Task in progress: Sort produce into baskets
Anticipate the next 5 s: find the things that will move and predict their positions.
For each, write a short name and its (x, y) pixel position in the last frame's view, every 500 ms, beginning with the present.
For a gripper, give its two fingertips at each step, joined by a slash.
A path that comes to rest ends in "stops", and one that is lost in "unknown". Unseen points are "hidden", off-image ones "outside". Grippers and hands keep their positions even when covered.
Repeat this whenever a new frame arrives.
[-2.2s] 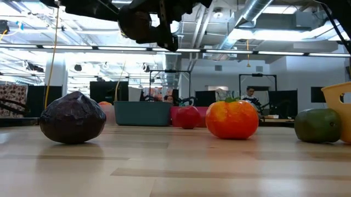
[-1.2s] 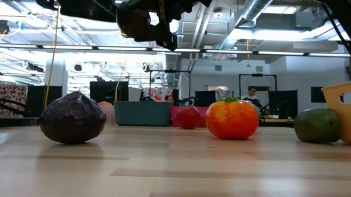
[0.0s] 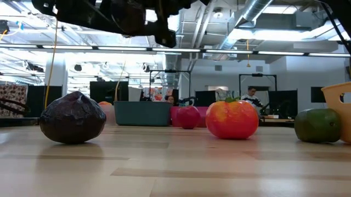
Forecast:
dark brown round fruit: (128, 16) (138, 26) (133, 22) (133, 22) (128, 22) (124, 22) hidden hidden hidden hidden hidden
robot's left gripper: (134, 33)/(114, 30) (142, 18)/(126, 13) (143, 18)/(128, 15) (141, 18)/(132, 17) (141, 18)/(132, 16) (127, 19)/(113, 9) outside outside outside outside outside
robot's right gripper: (124, 0)/(133, 35) (133, 10)/(145, 44) (127, 4)/(138, 39) (127, 3)/(139, 40) outside/(139, 42) (147, 19)/(159, 54) (155, 35)/(166, 63) stops

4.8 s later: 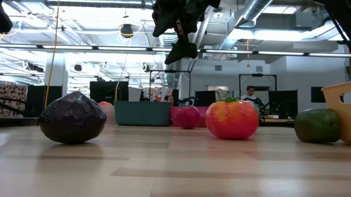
dark purple onion: (73, 118) (73, 118) (73, 118) (73, 118) (73, 118) (73, 118) (73, 118) (73, 118) (73, 118) (74, 113) (82, 88)
robot's left gripper: outside outside (57, 38)/outside (112, 31)/outside (124, 64)/(94, 36) (113, 97)/(76, 87) (99, 108)/(63, 98) (100, 108)/(67, 96) (101, 106)/(65, 99) (98, 121)/(62, 124) (93, 121)/(66, 125)
robot's right gripper: (155, 35)/(166, 64) (155, 33)/(166, 62) (160, 35)/(171, 64) (166, 30)/(175, 61) (191, 20)/(193, 45) (219, 31)/(219, 53) (229, 32)/(227, 58) (228, 20)/(224, 51) stops

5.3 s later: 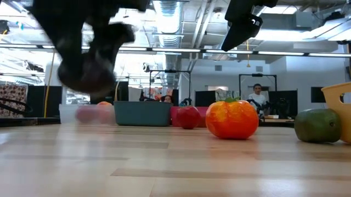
robot's left gripper: (104, 84)/(75, 79) (68, 6)/outside outside outside outside outside (159, 25)/(145, 11) (165, 42)/(156, 32) (164, 46)/(155, 36) stops
robot's right gripper: (226, 19)/(223, 50) (227, 20)/(223, 51) (227, 20)/(223, 51) (228, 20)/(224, 51) (228, 20)/(224, 51) (225, 27)/(223, 55) (216, 46)/(216, 63) (207, 56)/(213, 70) (213, 50)/(215, 68) stops

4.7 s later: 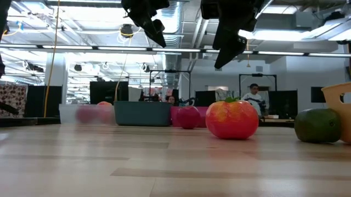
orange-red tomato: (232, 119) (232, 119) (232, 119) (226, 115) (215, 107) (185, 72) (164, 54) (160, 51) (160, 51) (160, 51) (148, 57)
robot's left gripper: (164, 46)/(155, 36) (163, 47)/(153, 36) (159, 48)/(148, 37) (158, 48)/(148, 37) (150, 41)/(139, 29) (123, 24)/(111, 7) (128, 38)/(131, 10) (147, 53)/(155, 27) (162, 62)/(171, 36) (163, 61)/(172, 41) (163, 61)/(170, 43)
robot's right gripper: (213, 48)/(215, 68) (215, 46)/(217, 68) (227, 87)/(227, 99) (235, 120)/(233, 124) (224, 115)/(225, 120) (187, 67)/(192, 78) (158, 51)/(166, 54) (159, 52)/(167, 53) (160, 53)/(169, 54) stops

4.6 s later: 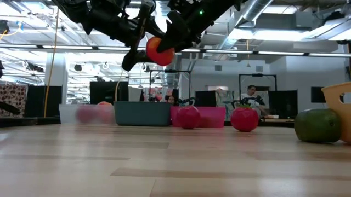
orange-red tomato: (160, 51) (145, 59) (130, 66) (112, 74) (94, 82) (85, 91) (85, 94) (85, 94) (83, 95) (81, 95) (80, 98)
robot's left gripper: (163, 60)/(171, 42) (160, 64)/(168, 47) (138, 73)/(147, 61) (93, 79)/(105, 79) (90, 83)/(102, 84) (85, 91)/(95, 97) (85, 95)/(95, 101) (85, 96)/(95, 101) (84, 96)/(94, 103) (88, 91)/(100, 97) (96, 82)/(107, 88)
robot's right gripper: (158, 51)/(168, 54) (162, 54)/(171, 55) (176, 60)/(183, 60) stops

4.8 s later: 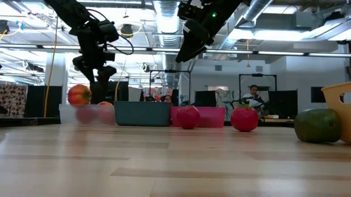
orange-red tomato: (80, 96) (80, 102) (80, 108) stops
red pomegranate: (188, 117) (188, 117) (188, 117) (188, 117) (188, 116) (188, 114) (187, 111) (180, 76) (174, 49) (173, 46) (166, 37)
robot's left gripper: (94, 84)/(105, 90) (99, 85)/(110, 89) (116, 84)/(125, 84) (120, 83)/(129, 82) (122, 83)/(130, 82) (122, 83)/(130, 82) (125, 82)/(132, 81) (147, 70)/(142, 67) (168, 44)/(163, 44) (169, 42)/(162, 42) (172, 37)/(166, 37)
robot's right gripper: (177, 62)/(183, 61) (177, 62)/(183, 62) (176, 69)/(189, 72) (178, 85)/(196, 89) (177, 106)/(196, 106) (178, 123)/(198, 121) (175, 117)/(192, 118) (166, 65)/(177, 82) (164, 37)/(172, 62) (164, 33)/(171, 59) (158, 23)/(163, 50)

